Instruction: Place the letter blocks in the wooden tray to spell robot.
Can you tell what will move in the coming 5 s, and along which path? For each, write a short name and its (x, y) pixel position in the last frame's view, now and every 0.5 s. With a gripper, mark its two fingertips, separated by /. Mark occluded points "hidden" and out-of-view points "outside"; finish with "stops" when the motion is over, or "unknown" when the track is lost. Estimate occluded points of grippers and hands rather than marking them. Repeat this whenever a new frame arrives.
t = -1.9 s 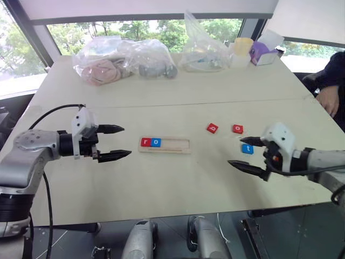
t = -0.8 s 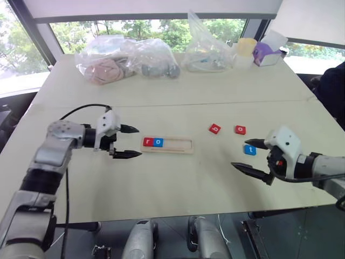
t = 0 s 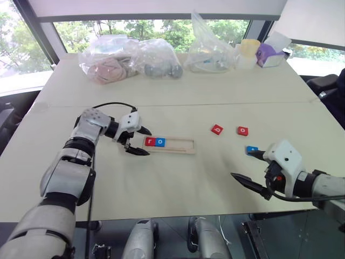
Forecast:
wooden tray: (170, 145) (170, 145) (170, 145) (180, 152) (190, 158) (196, 164) (197, 166) (197, 167) (196, 167) (194, 167) (193, 167)
red r block: (150, 141) (151, 141) (151, 142) (161, 149) (170, 156) (175, 163) (176, 165) (177, 165) (175, 165) (173, 166) (172, 166)
blue o block: (160, 142) (161, 142) (161, 142) (171, 149) (180, 156) (185, 162) (187, 165) (187, 165) (186, 165) (184, 165) (182, 165)
blue t block: (252, 151) (253, 151) (252, 152) (254, 152) (254, 152) (253, 152) (252, 152) (252, 151) (250, 151) hidden (245, 148)
left gripper: (152, 135)/(150, 154) (152, 134)/(152, 154) (153, 135)/(153, 153) (162, 141)/(164, 160) (170, 149)/(173, 168) (175, 155)/(180, 175) (177, 157)/(181, 177) (175, 157)/(180, 180) (160, 148)/(167, 172) (148, 139)/(155, 163) (145, 137)/(155, 161)
right gripper: (247, 153)/(230, 173) (247, 153)/(230, 173) (246, 153)/(229, 174) (243, 151)/(226, 172) (239, 151)/(224, 172) (237, 151)/(222, 173) (234, 151)/(219, 172) (234, 150)/(219, 172) (230, 136)/(213, 152) (220, 122)/(204, 133) (216, 122)/(201, 132)

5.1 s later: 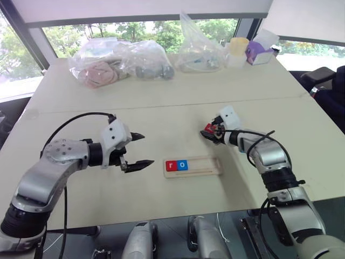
red b block: (210, 128) (221, 135) (250, 158) (247, 166) (248, 167) (248, 168) (243, 164) (228, 156) (199, 165) (195, 164) (195, 164)
left gripper: (145, 137)/(155, 161) (147, 138)/(156, 162) (148, 140)/(156, 164) (148, 138)/(155, 162) (148, 139)/(155, 162) (146, 139)/(153, 163) (145, 138)/(154, 163) (145, 138)/(153, 163) (147, 144)/(155, 169) (145, 153)/(151, 181) (147, 148)/(153, 177)
right gripper: (215, 122)/(200, 132) (224, 130)/(216, 137) (253, 153)/(242, 158) (253, 158)/(235, 165) (251, 156)/(243, 178) (247, 158)/(246, 182) (239, 156)/(240, 178) (224, 149)/(226, 164) (196, 158)/(198, 170) (192, 157)/(194, 169) (191, 155)/(194, 169)

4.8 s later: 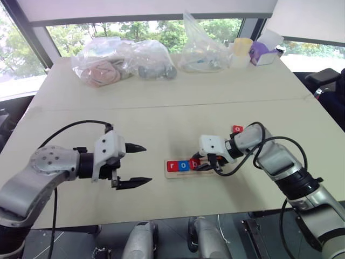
red o block: (238, 129) (238, 129) hidden (238, 129) (238, 129) (237, 129) (235, 129) (234, 129) (237, 143) (239, 156) (240, 167)
left gripper: (147, 150)/(153, 179) (147, 146)/(153, 175) (147, 143)/(154, 171) (149, 142)/(156, 170) (149, 142)/(156, 170) (151, 141)/(158, 169) (153, 141)/(159, 169) (154, 140)/(161, 168) (155, 139)/(162, 167) (157, 138)/(163, 166) (159, 138)/(164, 165)
right gripper: (192, 157)/(194, 169) (191, 152)/(194, 169) (192, 141)/(194, 162) (196, 135)/(194, 155) (196, 138)/(195, 158) (213, 132)/(205, 147) (229, 127)/(216, 136) (241, 124)/(225, 127) (243, 137)/(228, 141) (245, 151)/(231, 155) (246, 161)/(231, 166)

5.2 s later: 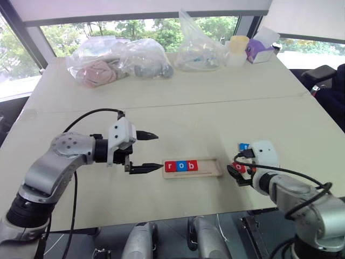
red o block: (239, 167) (239, 167) (239, 167) (236, 167) (210, 162) (206, 166) stops
right gripper: (246, 158)/(227, 166) (237, 165)/(233, 190) (240, 157)/(238, 180) (235, 160)/(234, 174) (210, 156)/(210, 169) (205, 159)/(206, 172) (207, 158)/(208, 170) (206, 159)/(207, 171) (206, 156)/(207, 171) (205, 141)/(207, 166) (207, 148)/(208, 172)

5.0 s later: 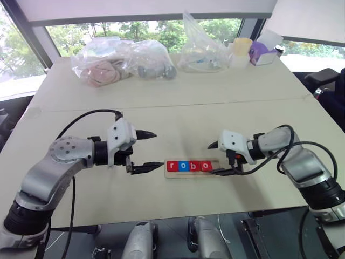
blue t block: hidden hidden hidden hidden hidden (249, 150) (248, 150) (246, 149) (244, 152) (240, 160) (238, 167)
right gripper: (207, 148)/(208, 172) (207, 147)/(205, 170) (213, 144)/(212, 166) (212, 143)/(211, 165) (209, 143)/(208, 165) (244, 127)/(228, 139) (255, 136)/(233, 141) (254, 142)/(235, 145) (250, 145)/(235, 150) (246, 149)/(230, 158) (246, 151)/(231, 168)

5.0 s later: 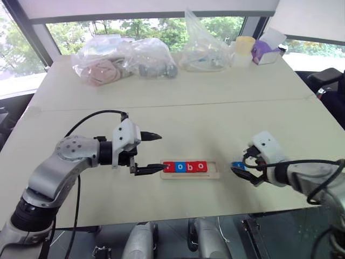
blue t block: (238, 167) (239, 167) (239, 167) (222, 160) (214, 163) (213, 165) stops
right gripper: (246, 151)/(231, 168) (242, 151)/(235, 171) (239, 156)/(239, 174) (223, 154)/(224, 167) (215, 158)/(216, 170) (214, 159)/(215, 172) (215, 159)/(216, 172) (214, 142)/(215, 165) (223, 139)/(221, 161) (219, 141)/(217, 163) (224, 141)/(222, 165)

